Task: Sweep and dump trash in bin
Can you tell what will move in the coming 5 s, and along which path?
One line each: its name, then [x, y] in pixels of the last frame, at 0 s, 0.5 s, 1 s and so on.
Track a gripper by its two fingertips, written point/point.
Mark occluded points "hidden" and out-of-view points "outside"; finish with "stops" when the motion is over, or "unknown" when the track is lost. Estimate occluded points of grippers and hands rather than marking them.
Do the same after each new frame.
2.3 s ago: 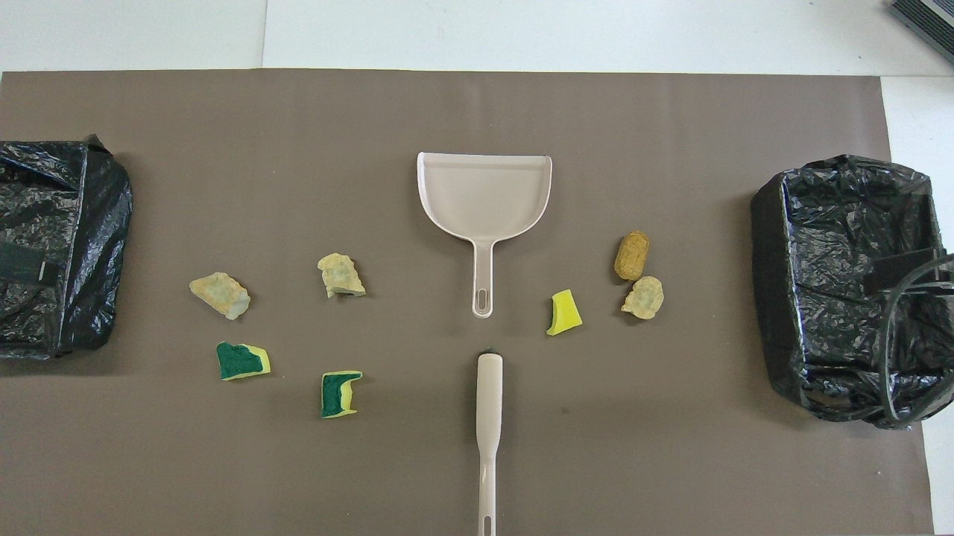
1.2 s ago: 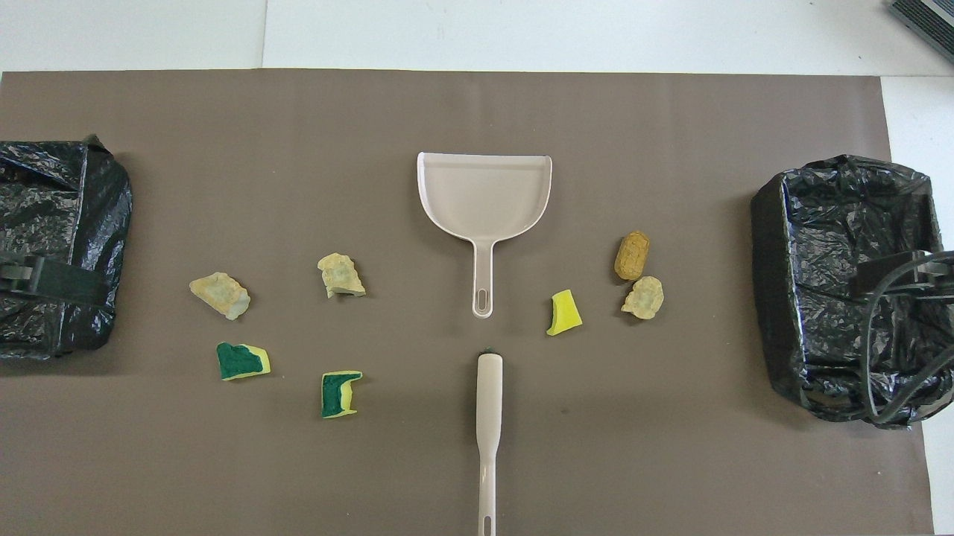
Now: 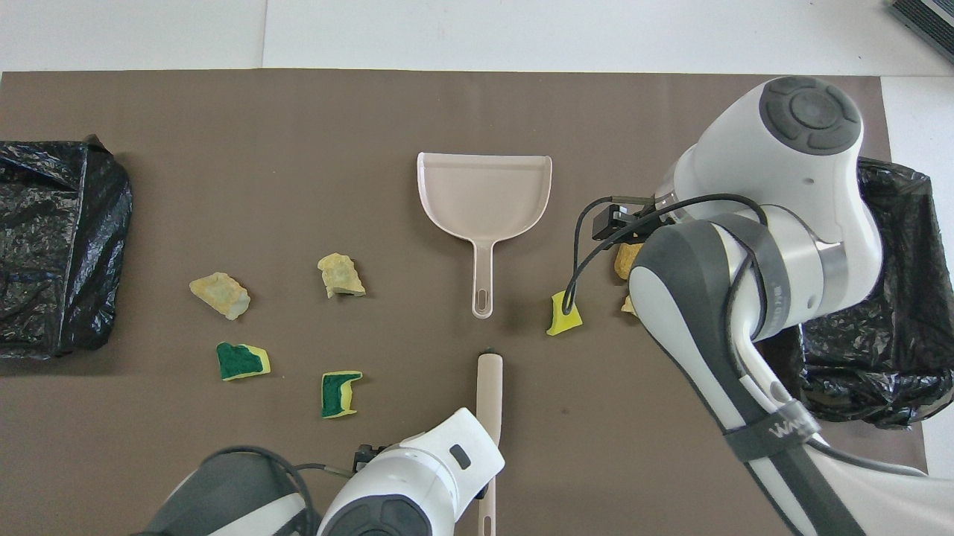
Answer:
beige dustpan: [484, 213] [484, 213] [484, 213] [484, 213] [484, 213] [484, 213] [484, 213] [484, 214] [482, 212] [480, 198] [483, 284]
beige hand brush: [489, 445] [489, 445] [489, 445] [489, 445] [468, 440] [402, 416] [331, 383] [254, 351] [173, 324] [206, 373] [278, 392]
pale oblong food chunk: [219, 295] [219, 295] [219, 295] [219, 295] [219, 295] [219, 295] [219, 295] [219, 296] [224, 301] [256, 323] [311, 328]
green and yellow sponge piece: [243, 360] [243, 360] [243, 360] [243, 360] [243, 360] [243, 360] [243, 360] [243, 360] [244, 361] [255, 366] [319, 386]
green and yellow sponge piece: [340, 393] [340, 393] [340, 393] [340, 393] [340, 393] [340, 393] hidden hidden [340, 393] [340, 393] [361, 399]
robot's left gripper: [472, 467]/[406, 456] [509, 489]/[451, 476] [510, 499]/[453, 485] [501, 496]/[467, 488] [461, 484]/[445, 482] [370, 435]/[352, 438] [252, 372]/[233, 377] [167, 344]/[148, 346] [185, 388]/[168, 389] [242, 423]/[225, 423] [302, 430]/[286, 434]
robot's right gripper: [658, 252]/[596, 241] [577, 257]/[520, 242] [556, 258]/[500, 244] [553, 259]/[496, 246] [551, 260]/[494, 247] [526, 265]/[470, 256] [510, 278]/[455, 278] [500, 288]/[474, 289] [510, 281]/[491, 285] [570, 276]/[555, 290] [588, 309]/[585, 329]

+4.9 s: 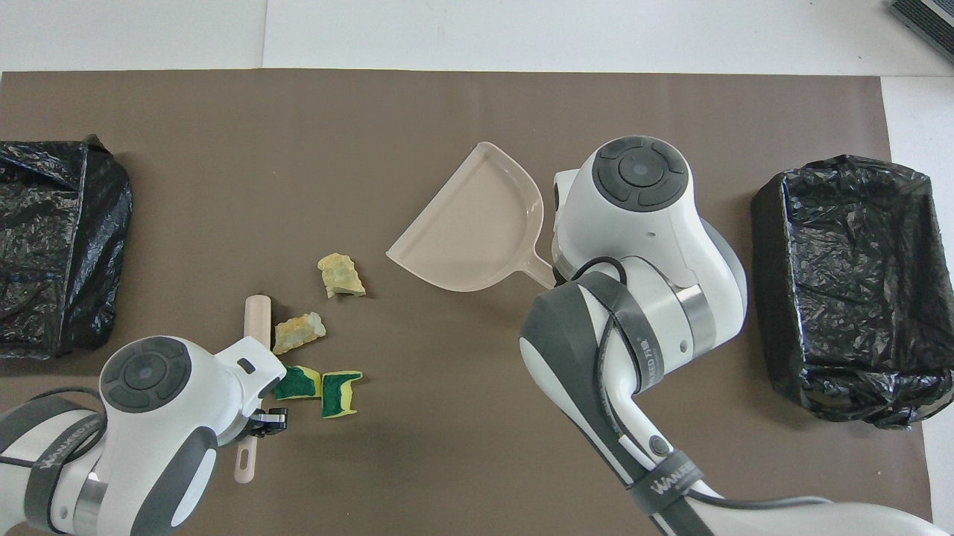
beige dustpan: [481, 228] [488, 337] [484, 351] [478, 352] [477, 353] [475, 353] [474, 353] [471, 347] stops
beige hand brush: [252, 387] [280, 415] [286, 427] [356, 417] [401, 409] [390, 372] [371, 340] [328, 307] [320, 299] [382, 347] [400, 371]
pale oblong food chunk: [298, 332] [312, 326] [312, 326] [346, 308] [364, 300] [364, 301] [364, 301] [364, 301] [375, 314] [413, 341] [436, 354]
pale ragged food chunk: [341, 275] [341, 275] [341, 275] [344, 264] [346, 258] [346, 258] [346, 258] [346, 258] [374, 271] [432, 297] [460, 311]
green and yellow sponge piece: [295, 383] [322, 385] [322, 383] [382, 378] [427, 374] [457, 356] [475, 341] [474, 337] [473, 333] [479, 337] [487, 342]
green and yellow sponge piece: [340, 393] [365, 400] [365, 400] [404, 401] hidden hidden [431, 396] [426, 388] [422, 381] [441, 382] [465, 382]
robot's left gripper: [300, 431]/[283, 435] [296, 449]/[278, 454] [319, 461]/[302, 465] [381, 450]/[365, 453] [429, 445]/[412, 447] [415, 404]/[397, 406] [346, 359]/[329, 359] [281, 312]/[265, 308] [303, 337]/[288, 333] [386, 395]/[371, 391] [414, 412]/[398, 411]
robot's right gripper: [587, 307]/[583, 326] [589, 329]/[590, 349] [569, 354]/[567, 373] [567, 354]/[565, 373] [567, 354]/[566, 373] [567, 354]/[566, 373] [567, 354]/[565, 373] stops

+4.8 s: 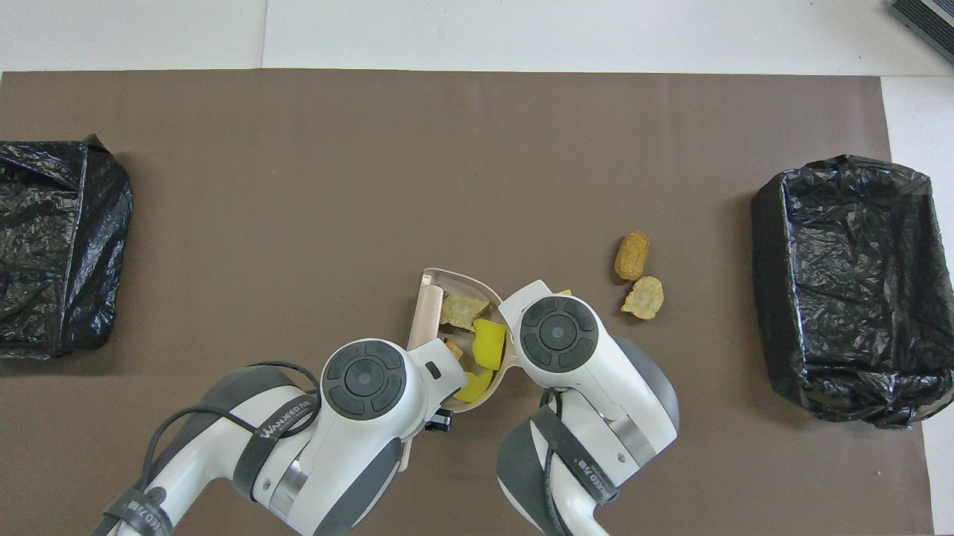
beige dustpan: [468, 342] [468, 342] [496, 316] [567, 267] [687, 236] [845, 244] [915, 264] [932, 277] [912, 274] [915, 271] [939, 256]
beige hand brush: [417, 377] [376, 364] [365, 373] [350, 395] [353, 425] [389, 463] [423, 490] [447, 506] [459, 509] stops
pale oblong food chunk: [444, 354] [424, 353] [454, 330] [518, 280] [634, 249] [791, 258] [863, 279] [854, 301] [809, 308] stops
pale ragged food chunk: [462, 311] [456, 310] [484, 283] [555, 232] [673, 198] [825, 204] [887, 227] [881, 244] [826, 242] [808, 220] [812, 219]
green and yellow sponge piece: [487, 342] [486, 341] [515, 317] [587, 272] [705, 245] [858, 248] [924, 254] [926, 267] [872, 271] [830, 265] [830, 268]
green and yellow sponge piece: [468, 384] [461, 380] [487, 356] [556, 313] [675, 286] [835, 292] [908, 306] [904, 320] [855, 314] [854, 310] [853, 302]
robot's left gripper: [417, 418]/[401, 416] [389, 402]/[373, 403] [381, 402]/[364, 404] [359, 418]/[341, 421] [361, 463]/[343, 466] [397, 509]/[380, 511] outside outside outside outside [463, 449]/[399, 456]
robot's right gripper: [561, 354]/[558, 373] [561, 354]/[558, 373] [566, 338]/[562, 357] [628, 301]/[623, 322] [807, 260]/[802, 282] outside outside outside outside outside outside

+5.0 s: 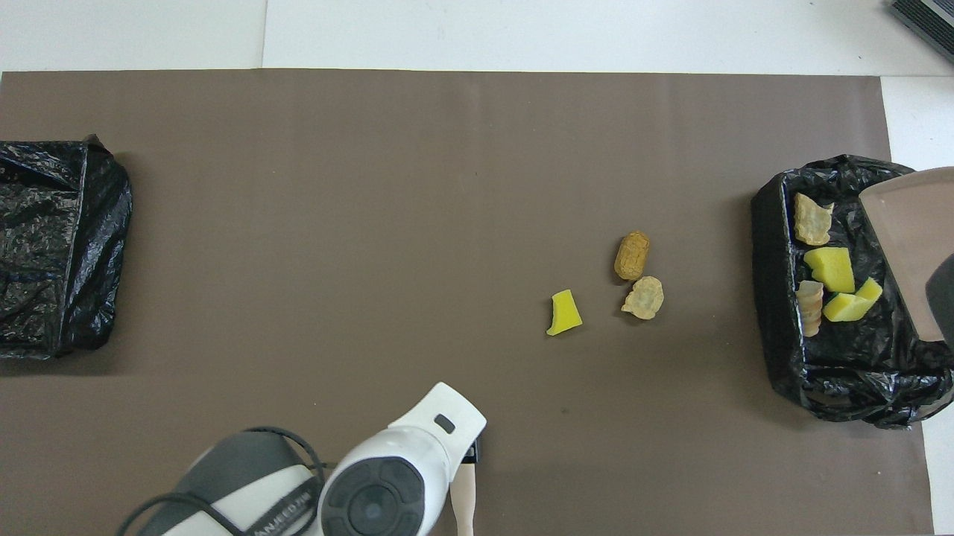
beige dustpan: [939, 256] [898, 218] [766, 145] [638, 145] [520, 177] [456, 217] [449, 227] [444, 235] stops
robot's left gripper: [461, 446]/[397, 452] [332, 326]/[257, 325] [201, 289]/[114, 286] [141, 280]/[52, 278] [70, 276]/outside [64, 245]/outside [65, 247]/outside [63, 249]/outside [63, 251]/outside [57, 257]/outside [52, 257]/outside
robot's right gripper: outside outside [884, 214]/[864, 234] [690, 238]/[668, 247] [535, 269]/[514, 270] [462, 302]/[443, 302] [456, 307]/[437, 306] [461, 314]/[431, 315] [487, 323]/[429, 326] [510, 412]/[446, 416] outside

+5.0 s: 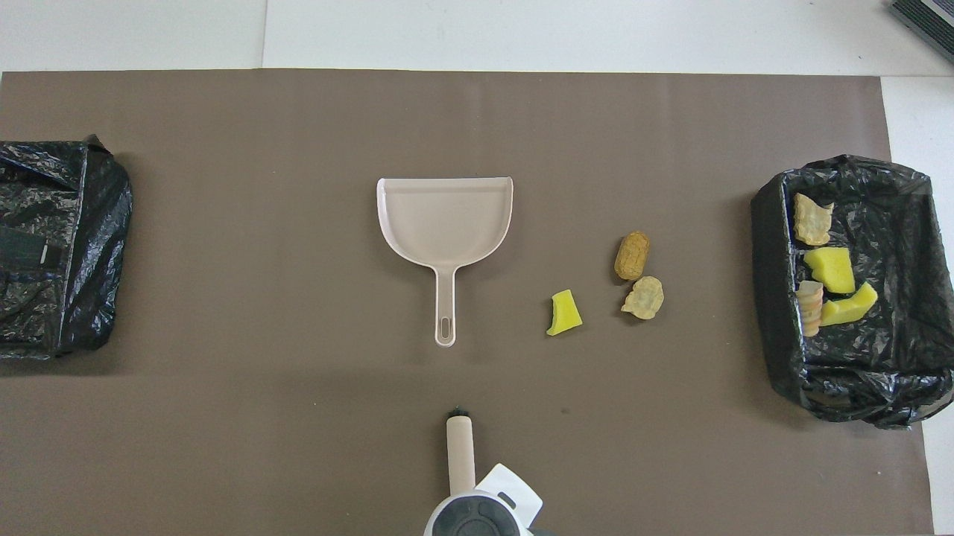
beige dustpan: [444, 238] [444, 238] [444, 238] [444, 238] [444, 238] [444, 238] [444, 237] [444, 237] [438, 232] [418, 251] [426, 288]
beige hand brush: [464, 506] [464, 506] [464, 506] [464, 506] [492, 486] [564, 422] [653, 342] [722, 258] [702, 274] [662, 312] [630, 337]
brown nugget: [632, 255] [632, 255] [632, 255] [632, 255] [632, 255] [632, 255] [632, 255] [632, 255] [632, 255] [611, 266] [589, 277]
pale rounded food chunk: [644, 298] [644, 298] [644, 298] [644, 298] [644, 298] [644, 298] [644, 298] [644, 298] [644, 298] [626, 316] [598, 334]
robot's left gripper: [52, 257]/outside [52, 257]/outside [64, 258]/outside [224, 219]/[145, 208] [390, 231]/[327, 222] [459, 286]/[403, 277] [457, 295]/[412, 288] [444, 290]/[421, 286] [435, 290]/[416, 286] [380, 307]/[364, 296] [369, 334]/[359, 316]
robot's right gripper: outside outside outside outside outside [574, 480]/[557, 482] [674, 389]/[658, 393] [754, 293]/[739, 300] [735, 304]/[722, 312] [691, 353]/[676, 358] [641, 378]/[626, 379]

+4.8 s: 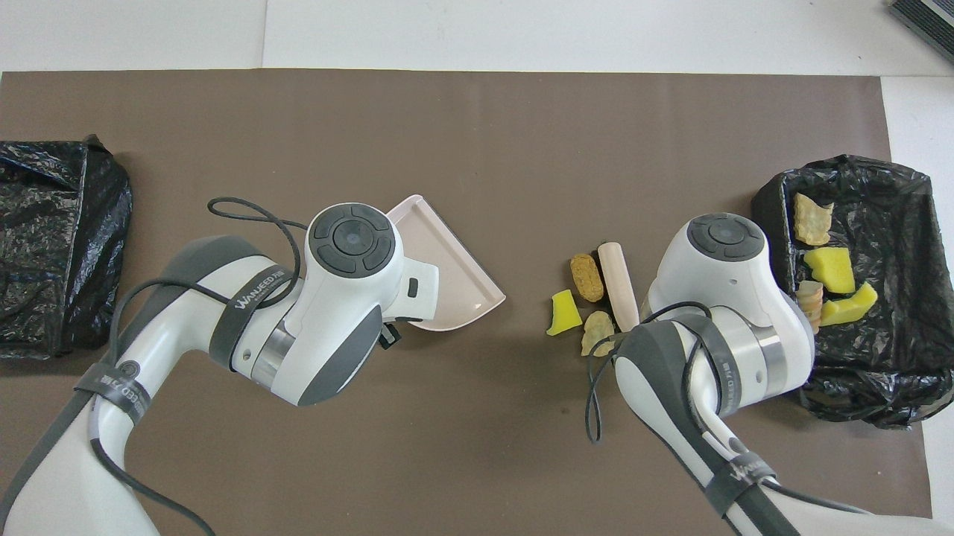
beige dustpan: [420, 274] [435, 308] [441, 324] [440, 326] [438, 326] [431, 323] [428, 319] stops
beige hand brush: [630, 331] [630, 347] [615, 358] [556, 363] [522, 356] [610, 317] [565, 319] [542, 327] [533, 338] [561, 332] [559, 334]
small yellow sponge scrap: [563, 313] [563, 313] [549, 314] [501, 309] [469, 300] [456, 293] [450, 290] [439, 292] [425, 296] [418, 299] [417, 299]
brown nugget: [587, 277] [590, 277] [577, 277] [535, 269] [505, 262] [505, 267] [493, 270] [485, 273] [478, 277] [478, 282] [479, 285]
pale rounded food chunk: [598, 333] [599, 335] [581, 340] hidden [463, 335] [454, 329] [450, 326] [448, 325] stops
robot's left gripper: [370, 322]/[358, 306] [377, 350]/[372, 330] [381, 353]/[376, 333] [380, 356]/[376, 336] [381, 359]/[376, 340] [369, 356]/[363, 337] [363, 353]/[357, 335] [363, 353]/[357, 335] [369, 347]/[363, 328] [361, 341]/[357, 322] [359, 340]/[355, 321]
robot's right gripper: [653, 372]/[638, 375] [645, 390]/[629, 389] [636, 403]/[620, 402] [570, 411]/[556, 411] [518, 411]/[505, 408] [632, 369]/[617, 371] [619, 341]/[605, 347] [535, 384]/[522, 388] [530, 399]/[515, 403] [590, 383]/[575, 387] [595, 366]/[581, 373]

